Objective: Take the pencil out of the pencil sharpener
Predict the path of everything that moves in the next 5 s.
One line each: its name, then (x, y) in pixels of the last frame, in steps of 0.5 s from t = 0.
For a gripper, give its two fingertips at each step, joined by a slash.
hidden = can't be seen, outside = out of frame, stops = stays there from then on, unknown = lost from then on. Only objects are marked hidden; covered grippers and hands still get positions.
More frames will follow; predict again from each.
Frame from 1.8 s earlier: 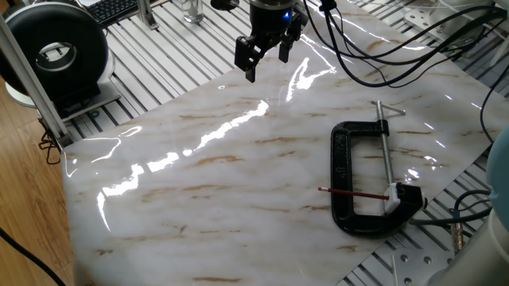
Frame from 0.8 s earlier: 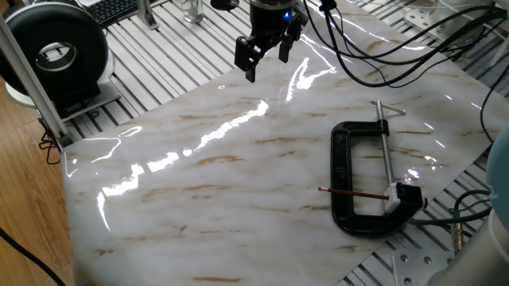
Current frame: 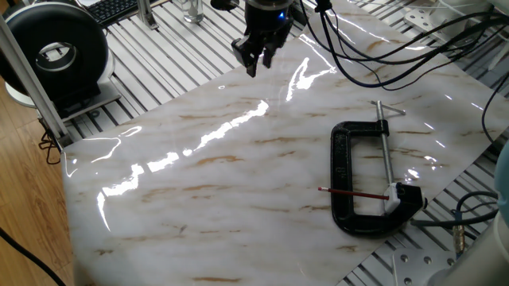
gripper: (258, 72)/(258, 72) (253, 70)/(254, 69) (258, 73)/(258, 73) (264, 78)/(264, 78) (260, 79)/(261, 79) (264, 80)/(264, 80) (273, 96)/(274, 96) (285, 115)/(286, 114) (297, 127)/(302, 119) (304, 136)/(309, 125) (320, 150)/(324, 139)

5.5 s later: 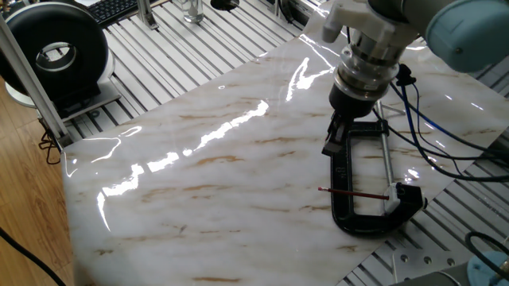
gripper: (325, 155)/(329, 143) (329, 153)/(332, 141) (329, 157)/(333, 145) (320, 178)/(325, 166) (317, 187)/(322, 176) (320, 188)/(324, 177) (325, 189)/(329, 177) (327, 188)/(331, 177) (327, 185)/(331, 175) (327, 182)/(331, 173) (323, 179)/(327, 170)

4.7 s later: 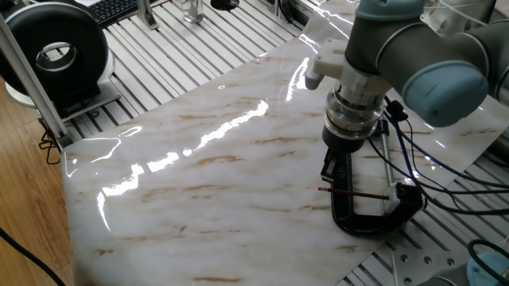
gripper: (327, 182)/(330, 172) (322, 178)/(325, 169) (318, 174)/(322, 166) (322, 175)/(325, 167) (323, 175)/(326, 167) (321, 172)/(325, 165) (331, 176)/(334, 168) (337, 188)/(340, 179) (339, 195)/(343, 184) (338, 197)/(342, 186) (336, 199)/(339, 189)

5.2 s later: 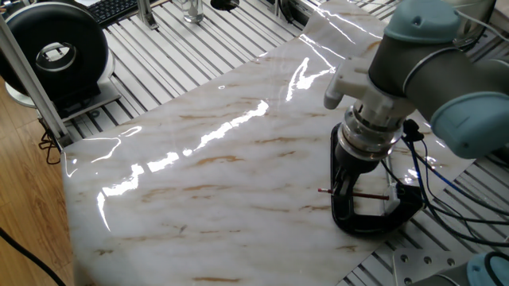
red pencil: (357, 195) (357, 192) (355, 190) (351, 189) (342, 187) (332, 188) (330, 167) (337, 147) (340, 148) (335, 151) (331, 147)
gripper: (335, 199)/(338, 190) (334, 194)/(335, 190) (332, 188)/(333, 188) (326, 185)/(326, 184) (318, 180)/(318, 180) (306, 178)/(307, 177) (304, 156)/(304, 156) (314, 133)/(314, 132) (315, 138)/(316, 138) (312, 133)/(312, 133) (310, 130)/(310, 130)

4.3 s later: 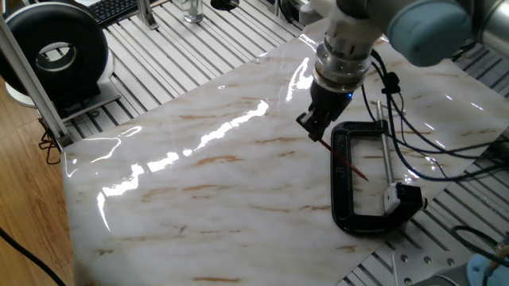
red pencil: (336, 153) (332, 149) (328, 144) (327, 140) (328, 136) (330, 130) (326, 126) (319, 122) (305, 120) (290, 117) (285, 120)
gripper: (314, 138)/(314, 138) (311, 131)/(311, 131) (310, 130)/(310, 130) (307, 129)/(307, 128) (300, 124)/(300, 124) (308, 117)/(309, 117) (307, 113)/(307, 112) (300, 108)/(300, 107) (286, 96)/(286, 95) (275, 102)/(275, 101) (270, 107)/(271, 107)

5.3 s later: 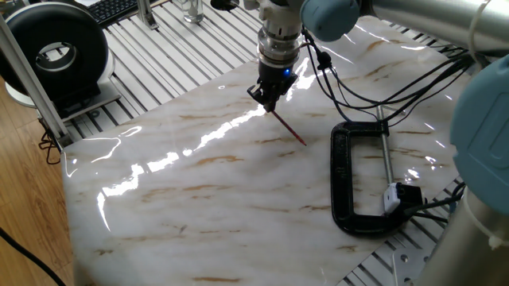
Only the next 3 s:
red pencil: (283, 122) (282, 133) stops
gripper: (266, 110)/(270, 109) (264, 113)/(271, 110) (266, 113)/(271, 110) (271, 110)/(271, 110) (277, 100)/(278, 100) (291, 92)/(291, 91) (299, 93)/(299, 93)

